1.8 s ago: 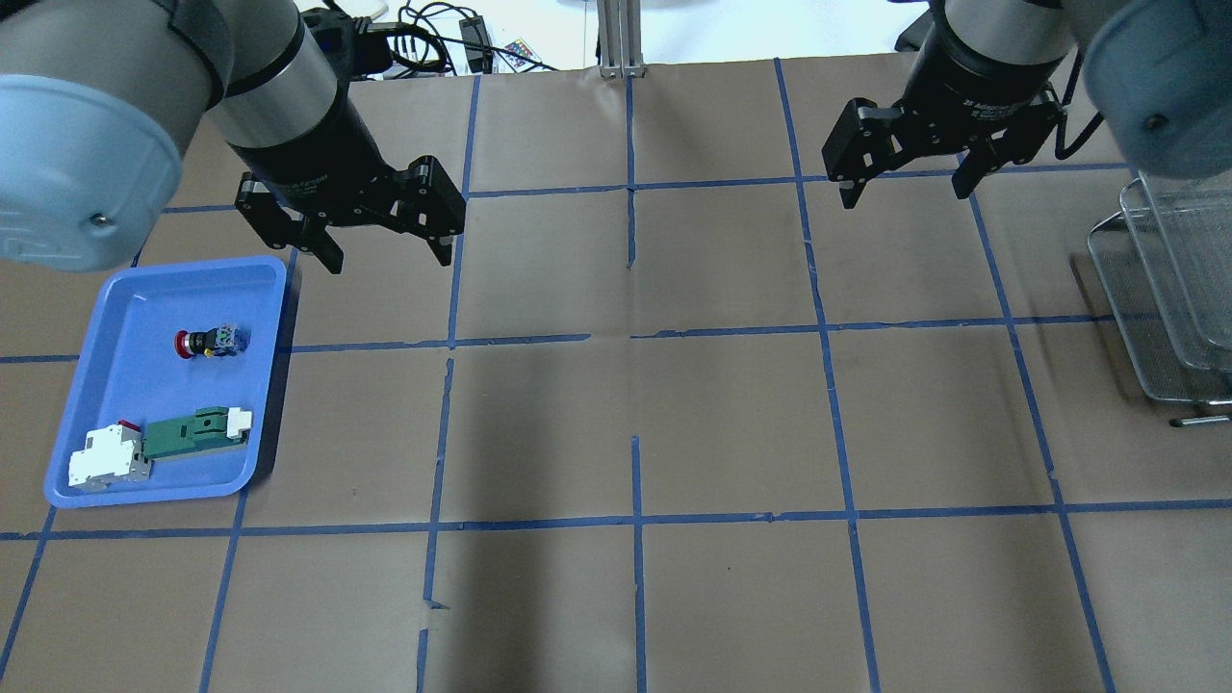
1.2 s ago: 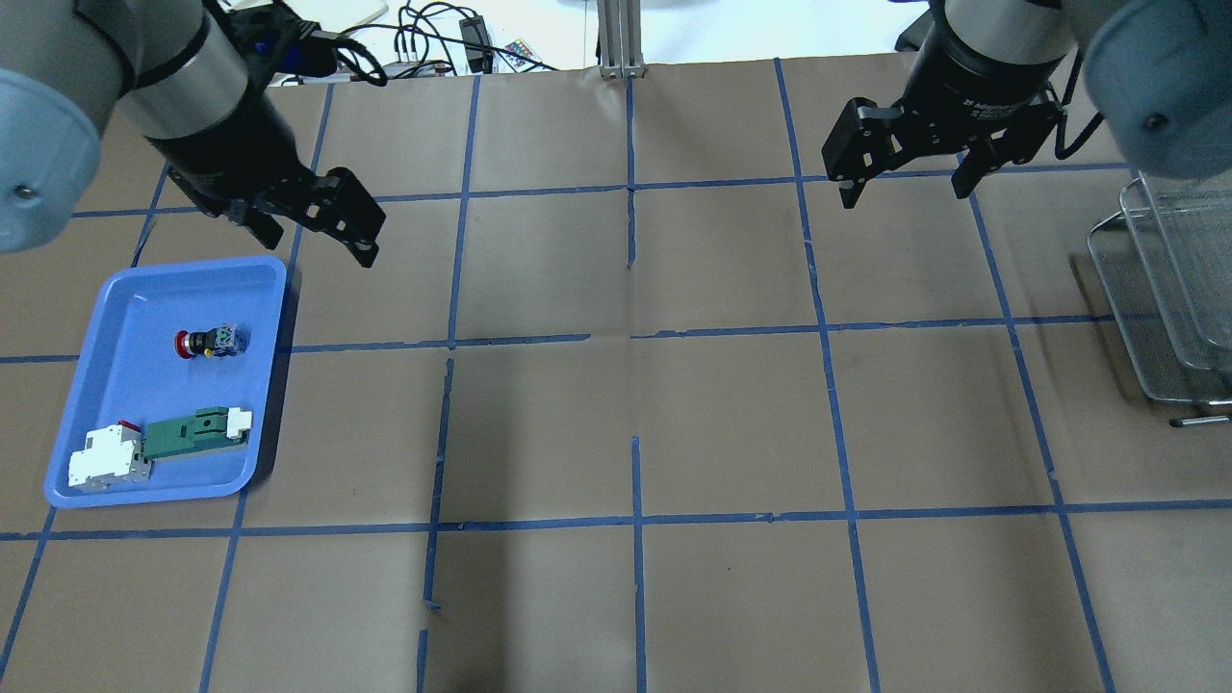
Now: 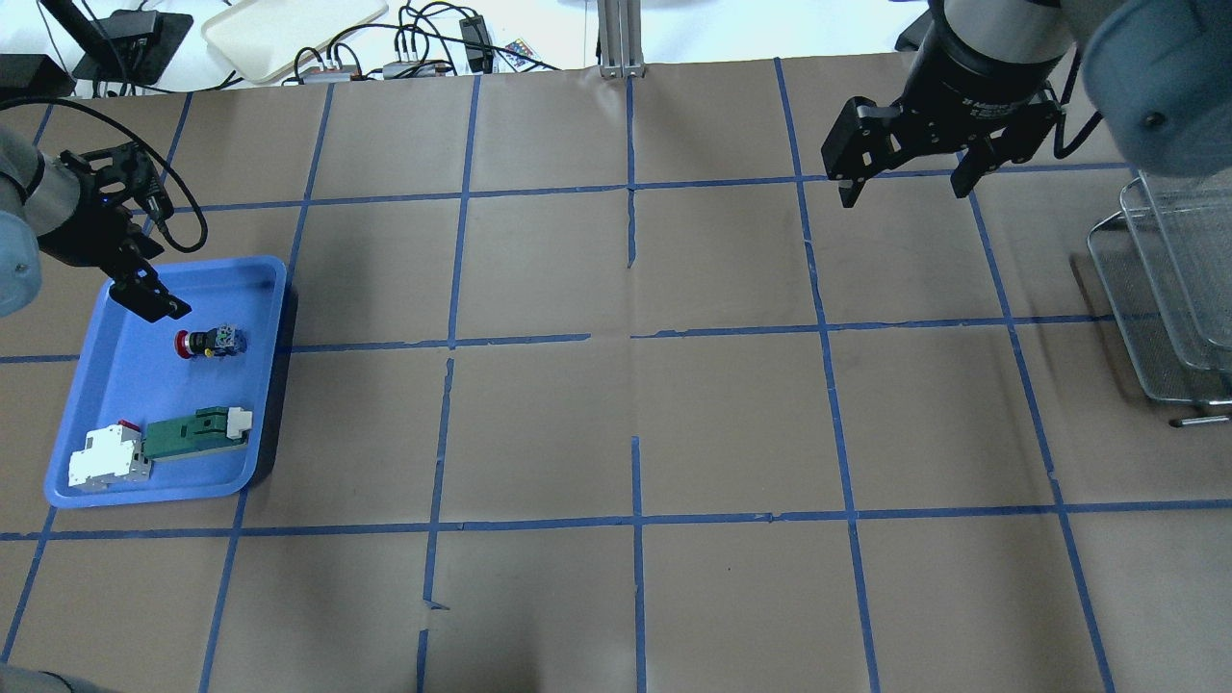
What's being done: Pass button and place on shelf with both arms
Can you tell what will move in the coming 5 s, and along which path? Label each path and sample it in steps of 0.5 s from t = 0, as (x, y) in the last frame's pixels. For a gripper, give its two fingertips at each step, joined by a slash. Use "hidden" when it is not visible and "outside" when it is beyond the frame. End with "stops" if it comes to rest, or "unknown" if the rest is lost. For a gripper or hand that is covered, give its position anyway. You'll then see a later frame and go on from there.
red-capped push button: (208, 343) (208, 343) (208, 343) (208, 343) (208, 343) (212, 340) (267, 301) (334, 266) (480, 249) (639, 230) (768, 219)
robot's left gripper: (156, 256)/(183, 311) (185, 276)/(200, 330) (181, 309)/(195, 359) (182, 333)/(193, 373) (188, 334)/(198, 370) (194, 339)/(200, 361) (229, 301)/(232, 325) (321, 258)/(320, 284) (463, 249)/(464, 278) (627, 215)/(630, 249) (757, 211)/(760, 250)
robot's right gripper: (851, 200)/(955, 189) (850, 201)/(954, 190) (849, 201)/(952, 191) (849, 202)/(952, 192) (849, 203)/(952, 192) (852, 198)/(955, 187) (855, 187)/(959, 177) (872, 177)/(975, 162) (906, 223)/(987, 179) (894, 225)/(949, 175) (912, 227)/(927, 147)

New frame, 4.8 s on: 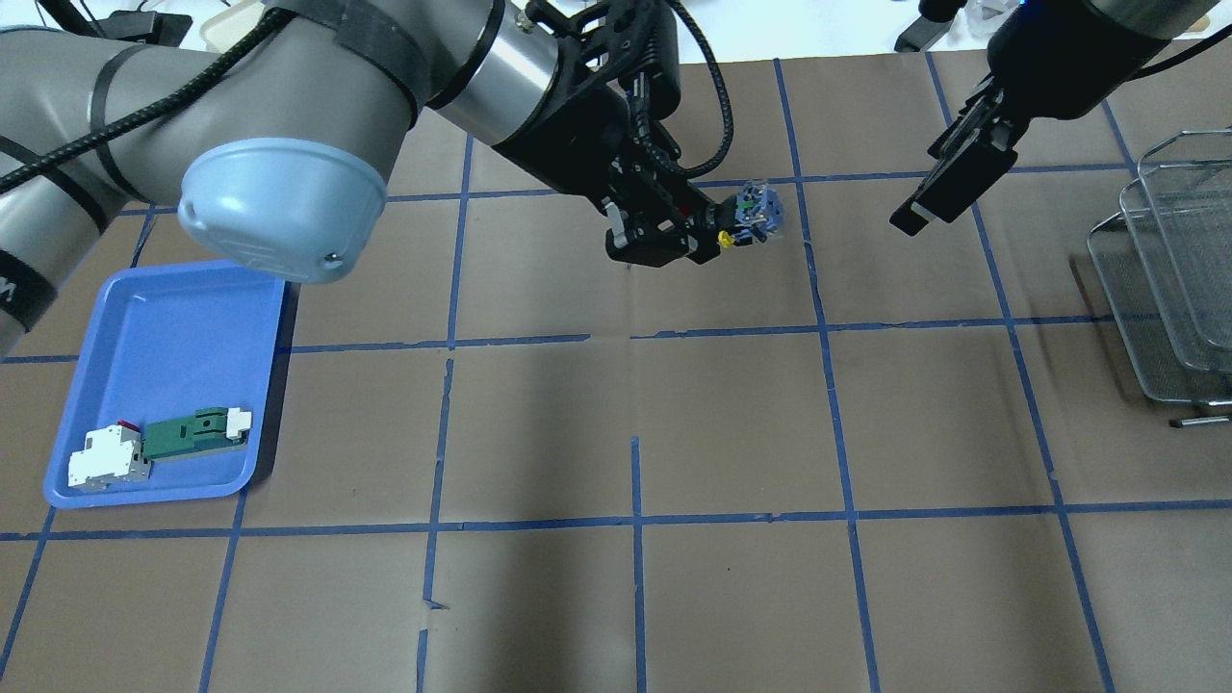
red-capped push button: (732, 219) (823, 219) (844, 230) stops
robot's left gripper: (709, 215)/(712, 252) (798, 214)/(801, 256) (816, 225)/(818, 268) stops
robot's right gripper: (902, 225)/(937, 159) (936, 238)/(925, 140) (979, 283)/(947, 162) (956, 306)/(936, 176) (932, 343)/(926, 212) (903, 333)/(903, 201) (899, 320)/(901, 184) (899, 310)/(904, 173) (893, 312)/(906, 179) (888, 316)/(902, 188) (879, 293)/(888, 207)

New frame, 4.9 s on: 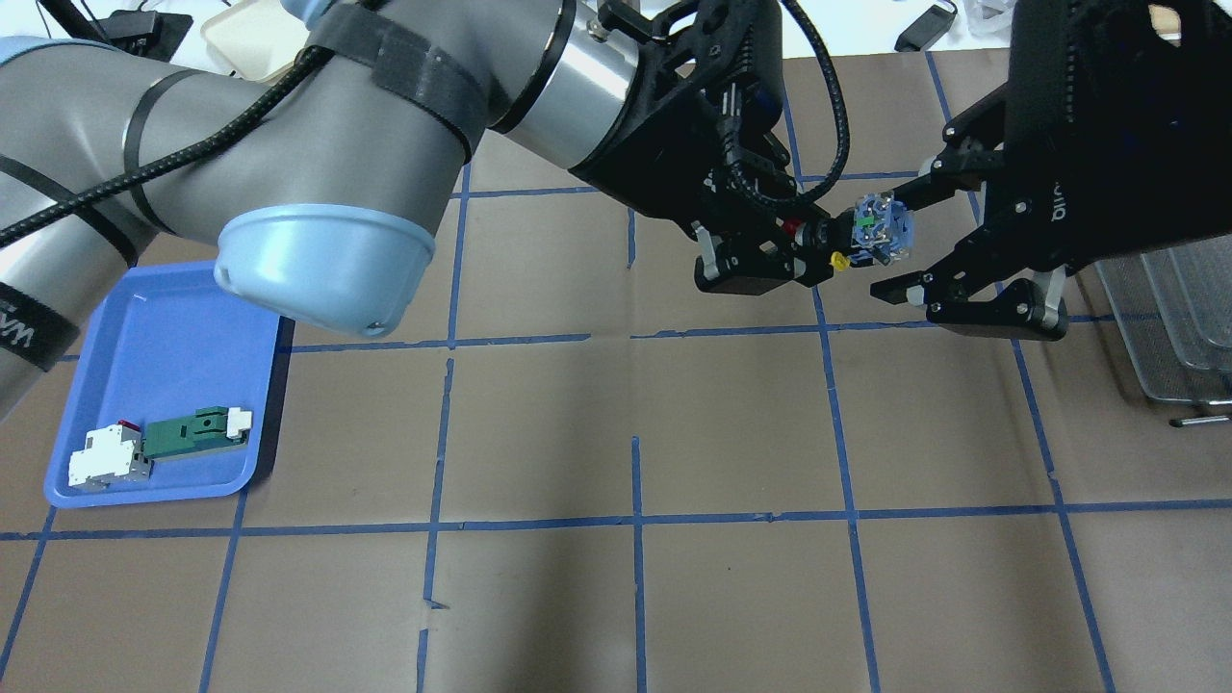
red-capped push button: (851, 235) (847, 235) (843, 235) (863, 223) (936, 189) (1137, 139) (1224, 162) hidden (1228, 239) stops
robot's left gripper: (821, 230)/(823, 275) (821, 221)/(824, 270) (816, 201)/(821, 278) (755, 173)/(767, 279) (572, 157)/(600, 246) (422, 143)/(465, 215) (345, 165)/(423, 202) (312, 200)/(410, 202) (318, 217)/(419, 212) (322, 230)/(422, 226) (323, 230)/(423, 225)
robot's right gripper: (879, 296)/(889, 205) (877, 272)/(883, 216) (877, 271)/(883, 215) (881, 267)/(887, 214) (972, 206)/(979, 160) (1200, 137)/(1213, 102) outside outside outside outside (1011, 175)/(1091, 117)

